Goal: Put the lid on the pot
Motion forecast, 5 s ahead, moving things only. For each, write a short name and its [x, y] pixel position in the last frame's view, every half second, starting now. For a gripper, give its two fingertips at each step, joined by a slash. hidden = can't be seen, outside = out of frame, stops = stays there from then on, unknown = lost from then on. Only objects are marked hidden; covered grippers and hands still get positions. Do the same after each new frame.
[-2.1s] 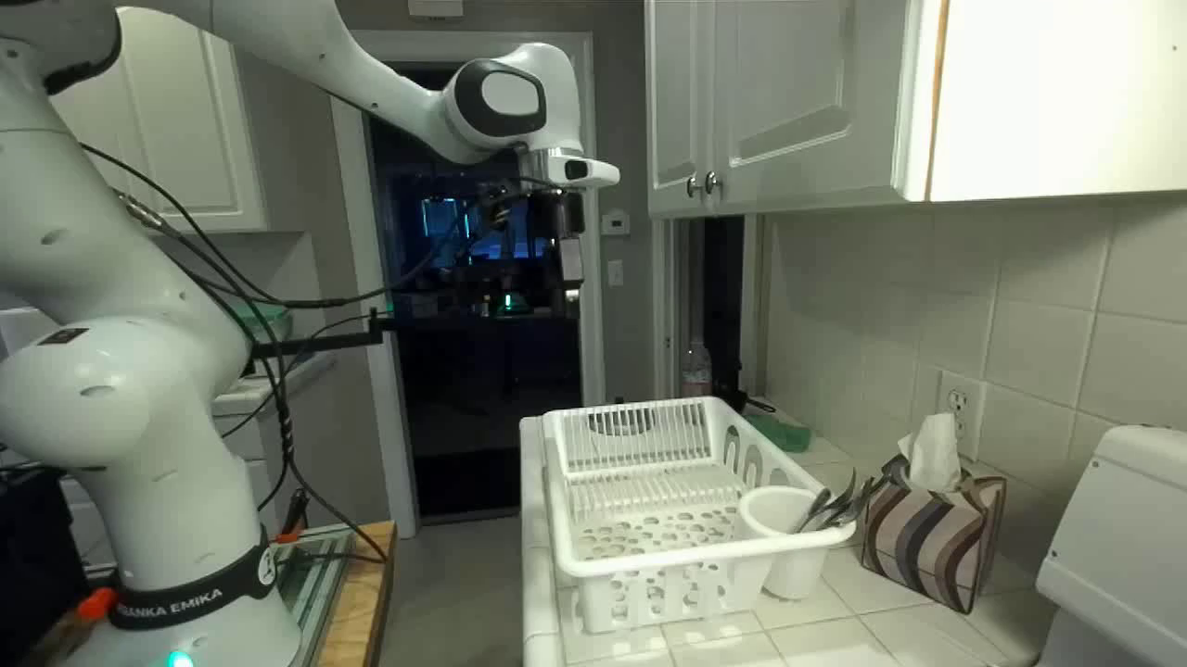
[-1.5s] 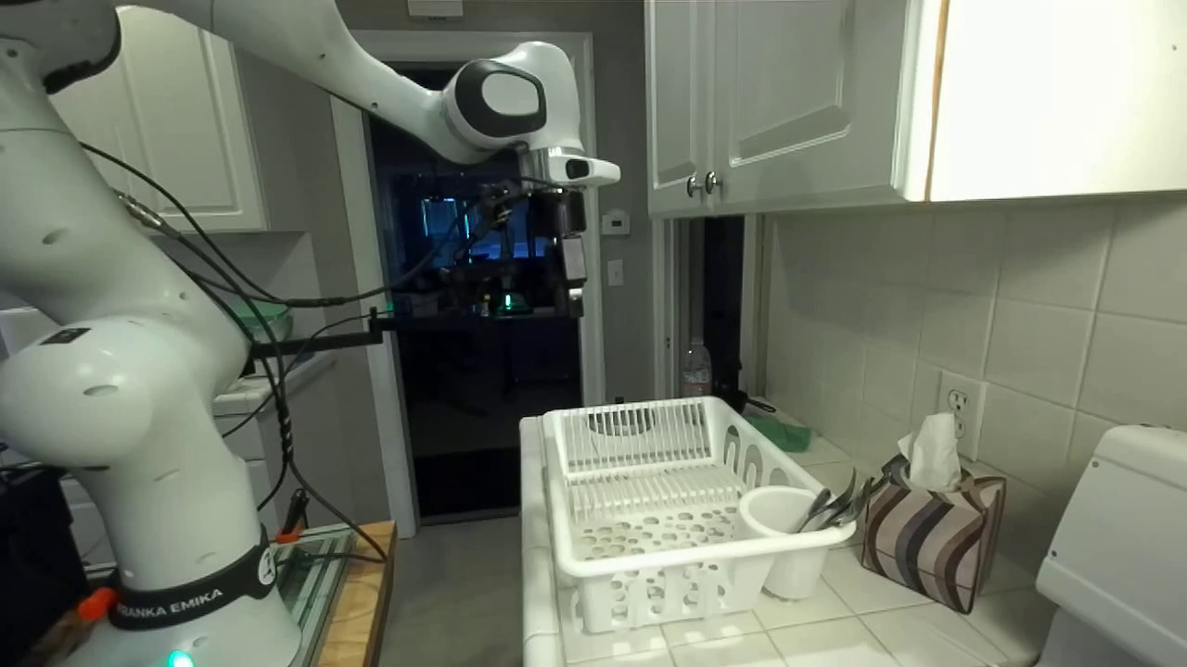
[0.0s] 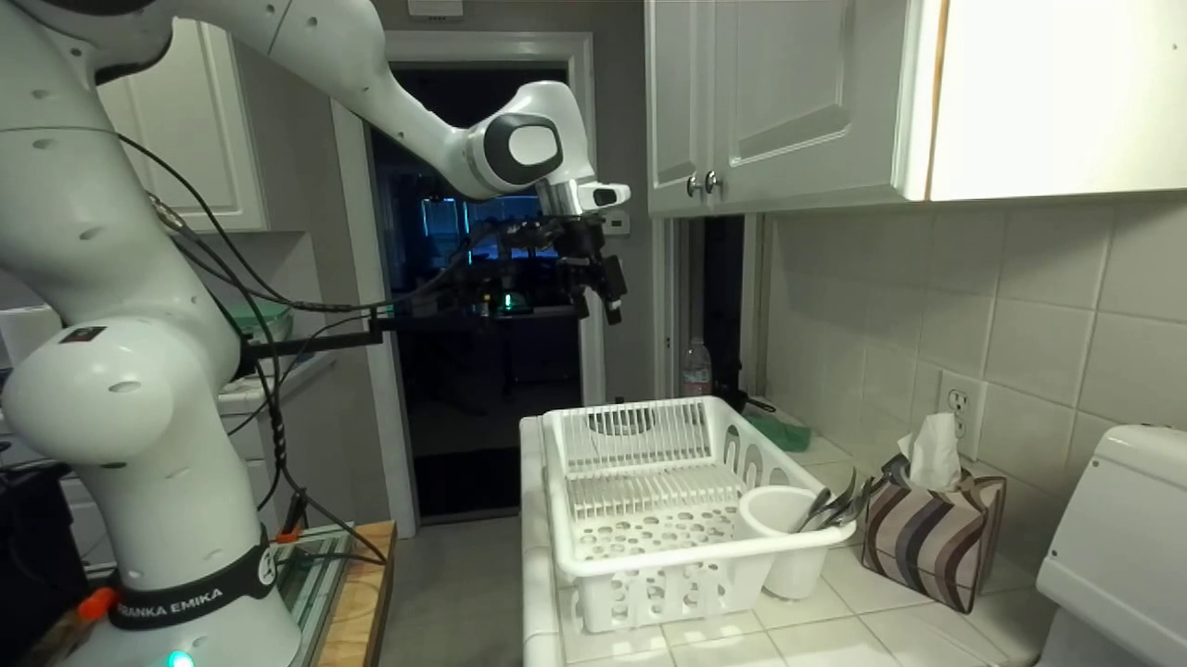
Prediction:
gripper: [617, 323]/[588, 318] [617, 323]/[588, 318] [627, 330]/[594, 325] [643, 344]/[606, 339] [644, 338]/[606, 334] [638, 342]/[600, 338] [625, 344]/[586, 341] [626, 357]/[587, 354] [627, 358]/[589, 355] [619, 362]/[580, 358] [612, 353]/[574, 350]

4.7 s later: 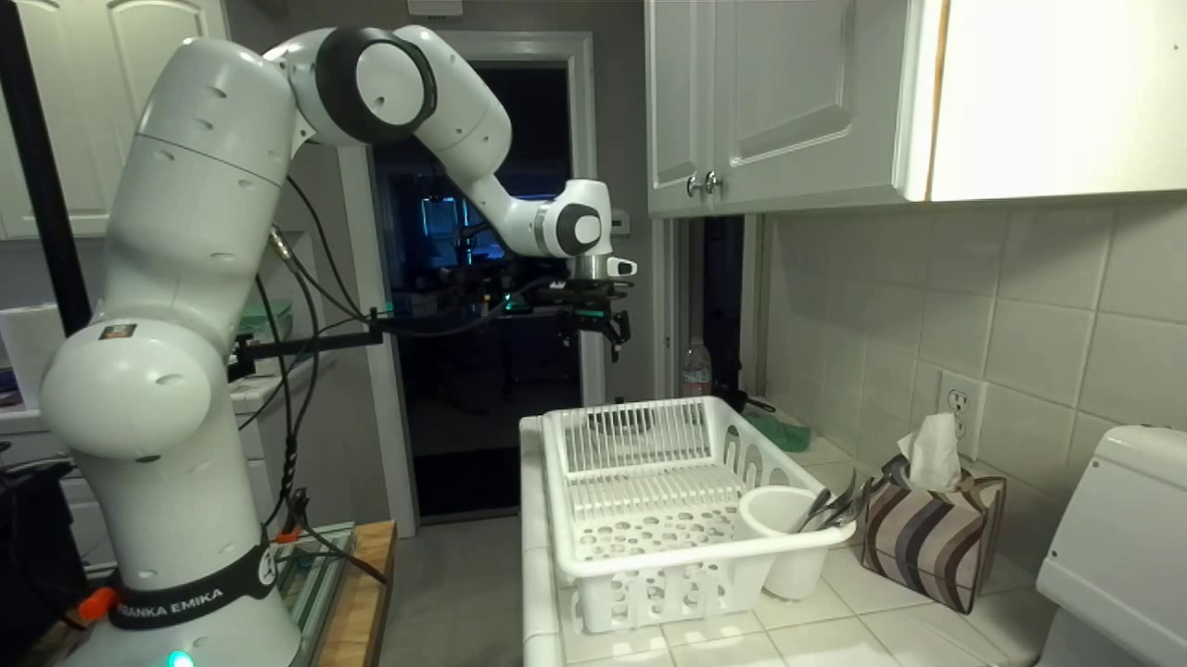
gripper: [616, 361]/[577, 357] [611, 351]/[573, 348] [616, 355]/[578, 352] [616, 368]/[578, 363] [615, 378]/[577, 372] [623, 391]/[585, 386] [624, 391]/[587, 385] [626, 390]/[589, 385] [626, 396]/[590, 391] [626, 403]/[589, 397] [627, 408]/[592, 402]

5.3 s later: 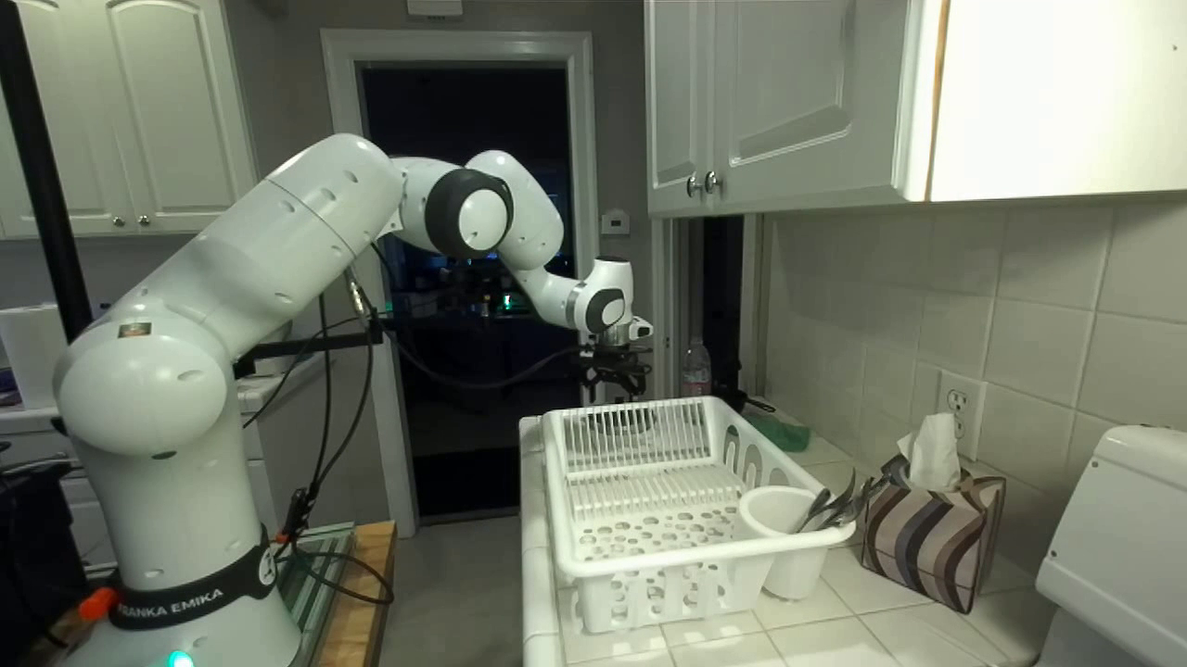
round metal pot lid: [619, 421] [619, 421] [619, 421] [619, 421] [618, 421] [619, 414] [622, 393] [626, 373] [627, 358] stops
gripper: [632, 407]/[597, 401] [633, 404]/[601, 399] [634, 403]/[601, 399] [626, 406]/[611, 404] [623, 406]/[614, 405] [624, 403]/[615, 402] [628, 382]/[619, 381] [630, 364]/[621, 364] [630, 343]/[621, 343] stops

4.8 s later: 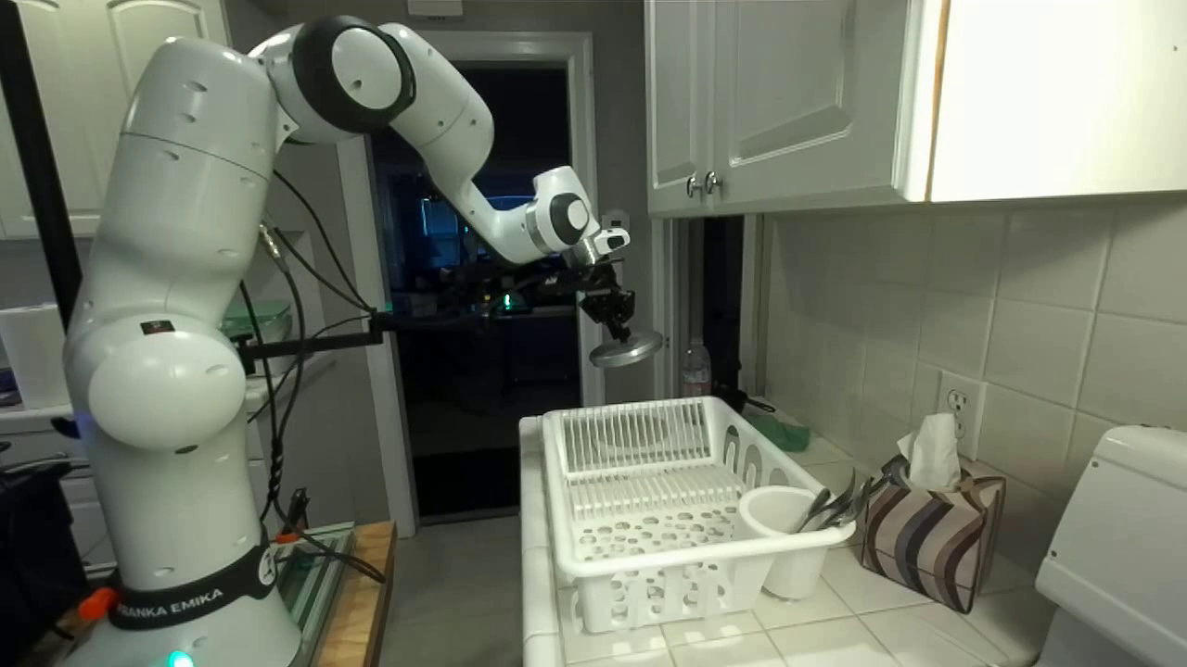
round metal pot lid: [627, 348] [628, 350] [627, 354] [627, 356] [644, 362] [664, 379] [669, 391] [670, 416] [670, 442] [671, 464] [671, 477]
gripper: [629, 336]/[620, 336] [630, 335]/[623, 335] [630, 340]/[623, 340] [629, 341]/[621, 340] [646, 346]/[639, 346] [665, 360]/[660, 358] [672, 375]/[669, 372] [658, 403]/[660, 399] [657, 431]/[664, 426] [670, 446]/[679, 439] [664, 458]/[677, 451]

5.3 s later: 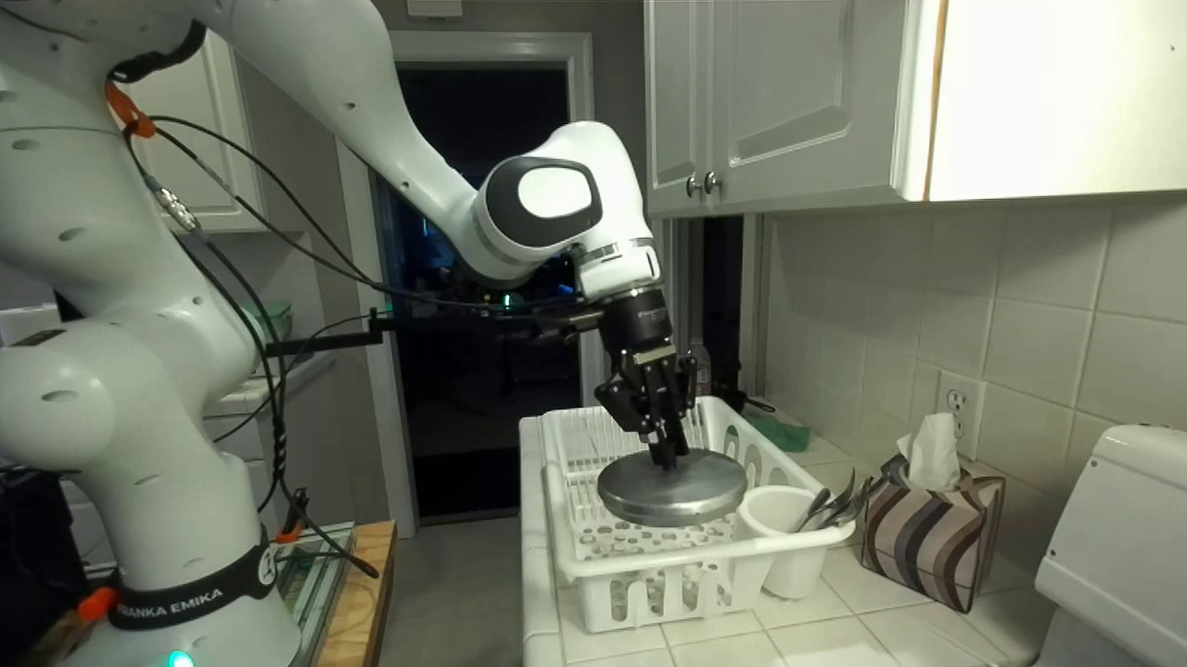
round metal pot lid: [671, 485] [671, 485] [696, 505] [716, 553] [736, 605] [755, 652] [766, 665] hidden hidden hidden hidden
gripper: [667, 463]/[682, 455] [667, 463]/[682, 456] [687, 478]/[704, 470] [713, 522]/[736, 513] [733, 587]/[761, 576] [736, 646]/[771, 637] outside outside outside outside outside

